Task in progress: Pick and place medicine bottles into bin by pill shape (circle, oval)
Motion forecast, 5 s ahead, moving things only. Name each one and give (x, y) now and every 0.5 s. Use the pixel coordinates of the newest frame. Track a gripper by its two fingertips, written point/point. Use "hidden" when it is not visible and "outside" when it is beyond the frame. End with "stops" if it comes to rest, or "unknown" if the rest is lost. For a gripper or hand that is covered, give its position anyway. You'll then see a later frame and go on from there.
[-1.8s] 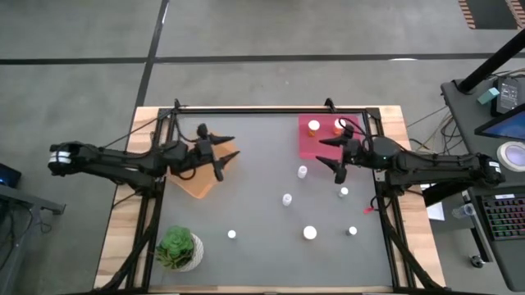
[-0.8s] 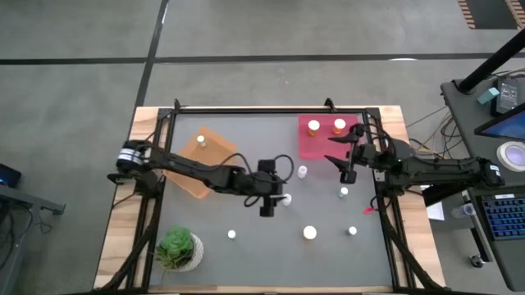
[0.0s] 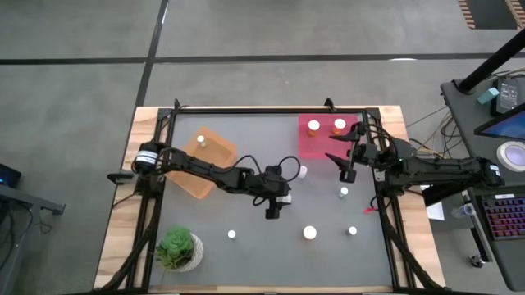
white medicine bottle: (287, 200) (287, 200) (287, 197) (288, 178) (288, 167) (262, 201) hidden hidden hidden hidden hidden
robot's left gripper: (291, 191)/(290, 203) (291, 196)/(290, 206) (291, 195)/(291, 201) (293, 174)/(292, 181) (283, 146)/(282, 156) (256, 190)/(249, 199) (264, 185)/(258, 194) (254, 128)/(259, 133) (236, 134)/(241, 138) (243, 179)/(246, 183) (269, 185)/(268, 187)

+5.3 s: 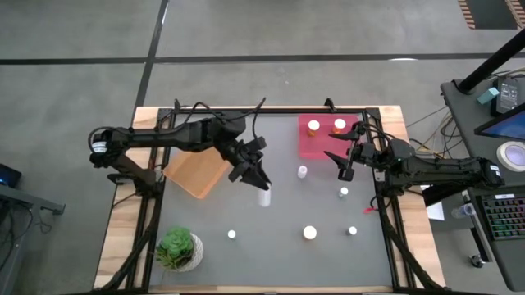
white medicine bottle: (264, 194) hidden hidden hidden hidden hidden hidden hidden (212, 150) stops
robot's left gripper: (269, 185)/(267, 188) (238, 161)/(241, 167) (222, 147)/(226, 152) (214, 141)/(219, 145) (213, 145)/(218, 148) (214, 145)/(220, 149) (213, 144)/(220, 149) (211, 139)/(218, 144) (223, 128)/(229, 134) (234, 126)/(239, 136) (235, 127)/(240, 136)
robot's right gripper: (325, 150)/(330, 135) (325, 150)/(329, 135) (325, 150)/(329, 135) (325, 150)/(329, 135) (325, 150)/(329, 135) (325, 150)/(329, 135) (325, 150)/(329, 135) (325, 150)/(329, 135) (325, 148)/(329, 133) (322, 153)/(324, 141) (321, 156)/(322, 146)

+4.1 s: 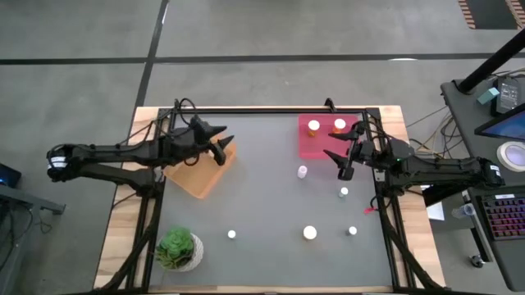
robot's right gripper: (325, 149)/(329, 134) (322, 153)/(324, 142) (320, 157)/(321, 148) (315, 175)/(317, 165) (311, 205)/(311, 192) (318, 229)/(318, 214) (314, 242)/(315, 223) (310, 242)/(310, 223) (308, 242)/(308, 225) (307, 239)/(308, 228) (306, 225)/(308, 213)

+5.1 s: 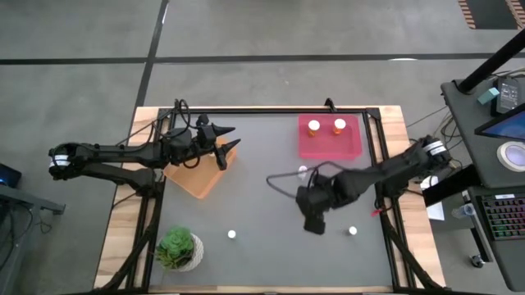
robot's left gripper: (235, 128)/(240, 138) (235, 128)/(240, 138) (235, 128)/(240, 138) (235, 128)/(240, 138) (235, 128)/(240, 138) (235, 128)/(240, 138) (235, 128)/(240, 138) (235, 128)/(240, 138) (237, 135)/(241, 144) (254, 146)/(257, 156) (255, 181)/(260, 189)
robot's right gripper: (306, 216)/(308, 204) (317, 165)/(322, 155) (320, 141)/(324, 133) (323, 135)/(327, 127) (323, 141)/(327, 133) (322, 141)/(327, 131) (321, 133)/(327, 121) (310, 150)/(312, 136) (312, 166)/(313, 151) (325, 173)/(325, 156) (334, 171)/(335, 154)

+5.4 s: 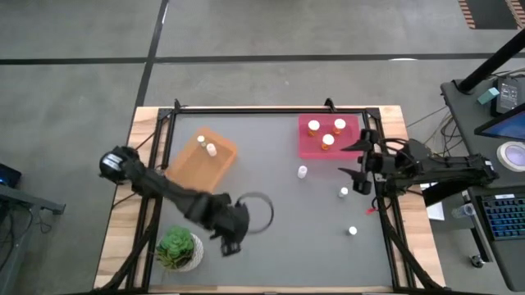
robot's left gripper: (237, 223)/(239, 234) (232, 229)/(233, 240) (231, 227)/(232, 245) (233, 229)/(233, 247) (233, 231)/(233, 243) (233, 234)/(233, 240) (236, 210)/(236, 215) (216, 166)/(218, 171) (194, 157)/(197, 161) stops

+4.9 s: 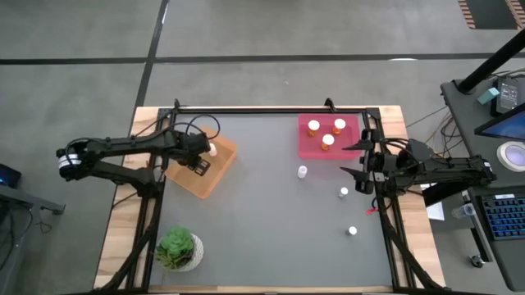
robot's left gripper: (191, 158)/(195, 161) (192, 158)/(195, 161) (191, 155)/(196, 159) (192, 155)/(196, 159) (199, 145)/(204, 150) (243, 137)/(245, 144) (252, 133)/(254, 141) (250, 138)/(252, 145) stops
robot's right gripper: (333, 170)/(334, 153) (333, 169)/(334, 153) (332, 169)/(334, 152) (332, 169)/(334, 152) (332, 167)/(334, 150) (332, 164)/(333, 147) (324, 160)/(325, 148) (304, 163)/(308, 154) (301, 169)/(310, 161) (302, 174)/(313, 168) (299, 175)/(309, 169)

